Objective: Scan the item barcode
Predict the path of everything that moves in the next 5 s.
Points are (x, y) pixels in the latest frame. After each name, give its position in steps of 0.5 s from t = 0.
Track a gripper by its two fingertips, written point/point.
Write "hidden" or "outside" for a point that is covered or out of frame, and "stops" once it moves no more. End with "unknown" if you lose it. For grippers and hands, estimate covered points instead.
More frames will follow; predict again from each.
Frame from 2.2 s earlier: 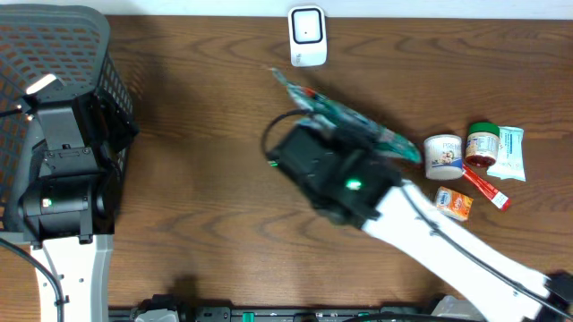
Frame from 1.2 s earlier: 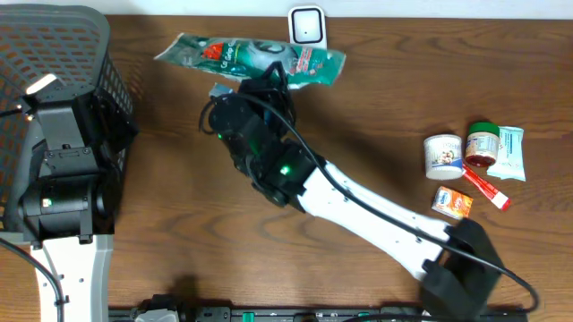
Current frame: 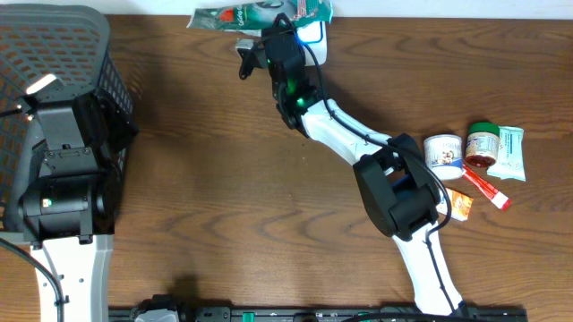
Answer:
green 3M packet: (261, 14) (274, 20) (270, 26) (269, 27) (275, 21) (282, 15) hidden (370, 133) (368, 160) (365, 165) (364, 166)
robot's right gripper: (283, 17)/(283, 17) (295, 22)/(295, 22) (288, 33)/(288, 33) (288, 34)/(288, 34) (286, 33)/(286, 33) (297, 6)/(297, 6) (347, 81)/(347, 81) (371, 156)/(373, 156) (355, 168)/(395, 154) (361, 139)/(404, 128) (362, 140)/(405, 131)

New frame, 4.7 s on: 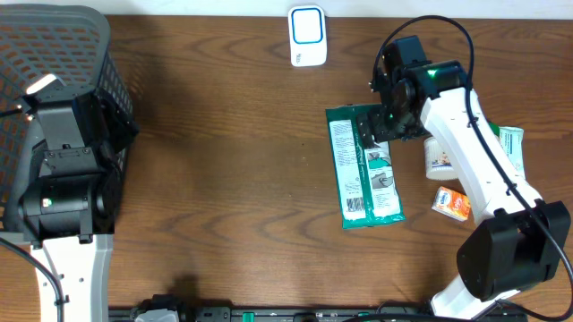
robot's right gripper: (364, 139)/(407, 131) (362, 140)/(405, 132) (362, 139)/(406, 131) (406, 106)/(461, 102) (464, 159)/(531, 160) (456, 194)/(517, 197) (463, 170)/(524, 174) (434, 173)/(485, 176) (423, 182)/(472, 184) stops

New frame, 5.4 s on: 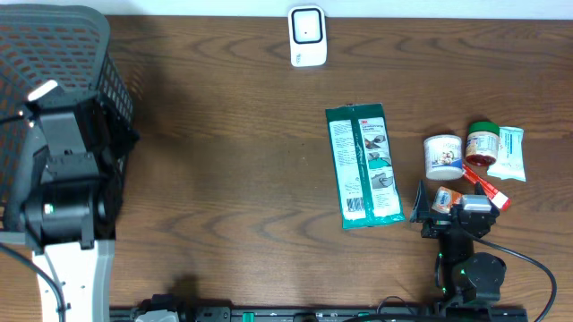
grey plastic basket: (57, 122) (61, 121) (71, 118) (77, 115) stops
robot's left gripper: (64, 146)/(106, 117) (67, 196)/(108, 165) (69, 212)/(109, 184) (83, 181)/(124, 169) (94, 172)/(138, 171) (123, 167)/(172, 177) (161, 180)/(202, 184) (156, 180)/(199, 186) stops

